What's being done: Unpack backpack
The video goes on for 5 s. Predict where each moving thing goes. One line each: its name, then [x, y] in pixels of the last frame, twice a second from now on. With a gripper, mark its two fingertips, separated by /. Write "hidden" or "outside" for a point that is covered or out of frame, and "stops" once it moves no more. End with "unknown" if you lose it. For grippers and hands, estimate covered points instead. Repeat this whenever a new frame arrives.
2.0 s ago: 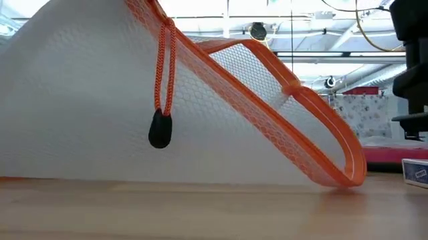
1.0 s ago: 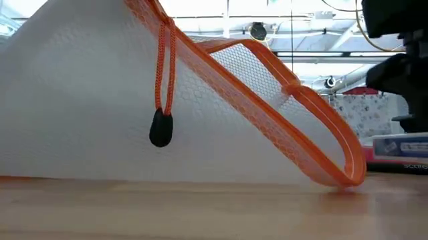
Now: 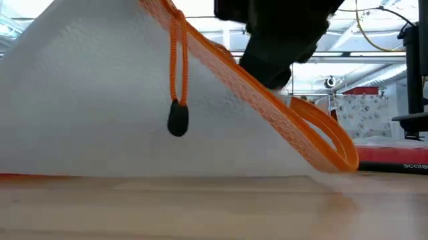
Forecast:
right gripper: [241, 90]/[262, 97] [310, 81]/[348, 84] [373, 86]/[418, 87] [408, 138]/[427, 143] [415, 162]/[427, 162] [406, 169]/[426, 176] [415, 172]/[427, 176] [415, 172]/[427, 176] [416, 172]/[427, 175] [418, 157]/[427, 160] [405, 155]/[426, 158]

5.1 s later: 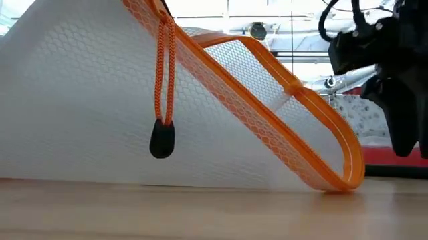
black pen: [401, 171] [401, 171] [401, 171] [401, 171] [402, 173] [403, 174] [403, 174] [407, 177] [418, 184] stops
right gripper: [402, 156]/[426, 158] [411, 169]/[427, 174] [417, 172]/[427, 175] [423, 171]/[427, 174] outside outside outside outside outside outside outside

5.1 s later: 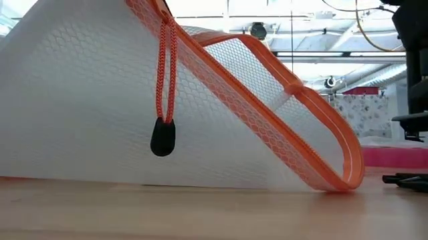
black pen: [417, 184] [417, 184] [417, 184] [417, 183] [407, 177] [364, 150] [321, 123] [296, 107] hidden hidden hidden
right gripper: outside outside outside outside outside outside outside [278, 96]/[296, 96] [291, 77]/[321, 87] outside outside

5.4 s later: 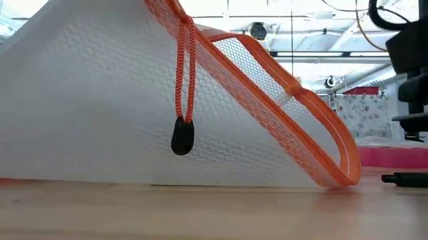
black pen: [411, 179] [409, 179] [399, 115] [257, 83] hidden hidden hidden hidden hidden hidden hidden
right gripper: outside outside outside [259, 90]/[274, 88] [262, 81]/[306, 71] [275, 97]/[307, 92] [288, 113]/[308, 112] [300, 143]/[318, 143] [300, 152]/[319, 152] [299, 150]/[316, 150] [298, 146]/[311, 146]

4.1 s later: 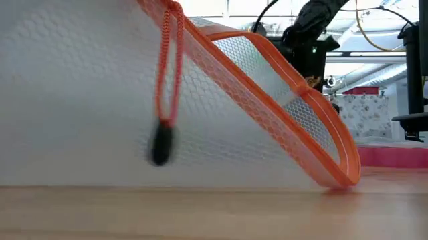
pale purple wrapped snack bar: hidden hidden hidden hidden [330, 78] [326, 45] hidden hidden hidden hidden hidden
right gripper: [300, 153]/[320, 153] [299, 149]/[315, 149] [298, 146]/[310, 146] [305, 122]/[314, 121] [313, 78]/[320, 74] [302, 45]/[315, 42] [306, 61]/[319, 54] [338, 53]/[346, 44] outside outside outside

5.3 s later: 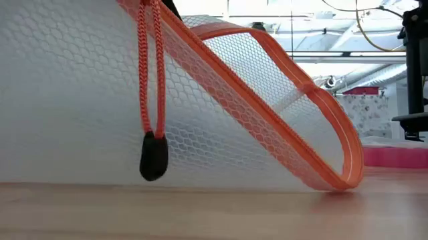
white mesh pouch with orange zipper: [154, 104] [154, 104] [154, 104] [154, 104] [165, 105] [169, 103] [174, 103] stops
small pink stapler: hidden hidden hidden [296, 37] hidden [117, 159] stops
right gripper: outside outside outside [274, 27]/[328, 35] [214, 63]/[244, 73] [217, 43]/[266, 77] outside outside outside outside outside

